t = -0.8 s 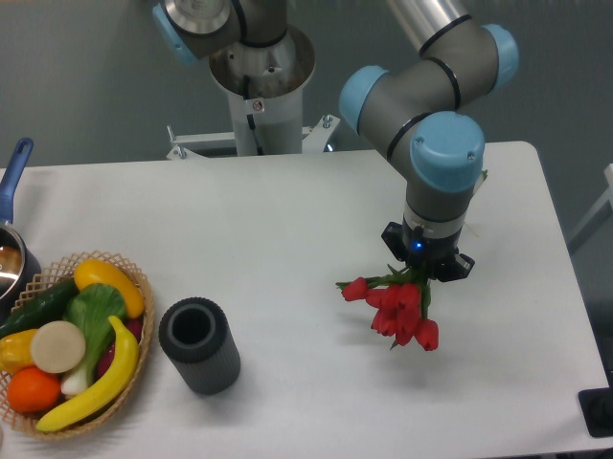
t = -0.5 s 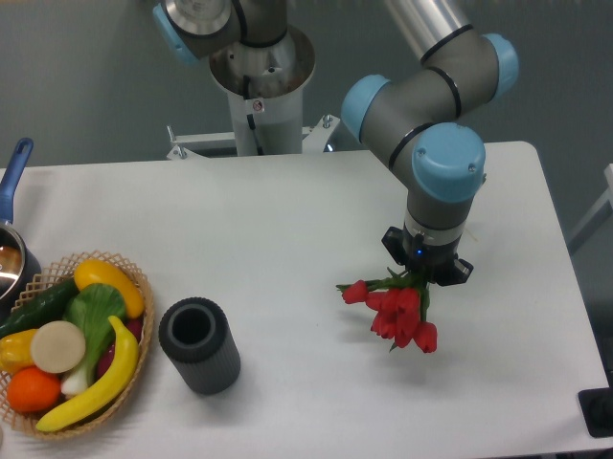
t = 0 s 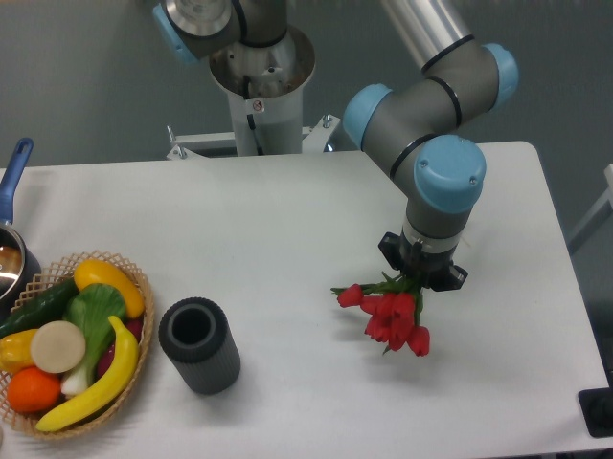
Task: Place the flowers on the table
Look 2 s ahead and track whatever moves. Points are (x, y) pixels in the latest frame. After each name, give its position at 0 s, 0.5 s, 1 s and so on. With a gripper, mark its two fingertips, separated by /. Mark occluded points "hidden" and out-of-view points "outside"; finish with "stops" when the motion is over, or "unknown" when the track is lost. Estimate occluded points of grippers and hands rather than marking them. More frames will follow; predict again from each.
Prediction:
bunch of red tulips: (399, 296) (370, 299) (361, 306) stops
black two-finger gripper: (412, 283)/(424, 289) (383, 288)/(397, 294) (353, 280)/(399, 304) (374, 279)/(426, 303) (391, 277)/(447, 302)

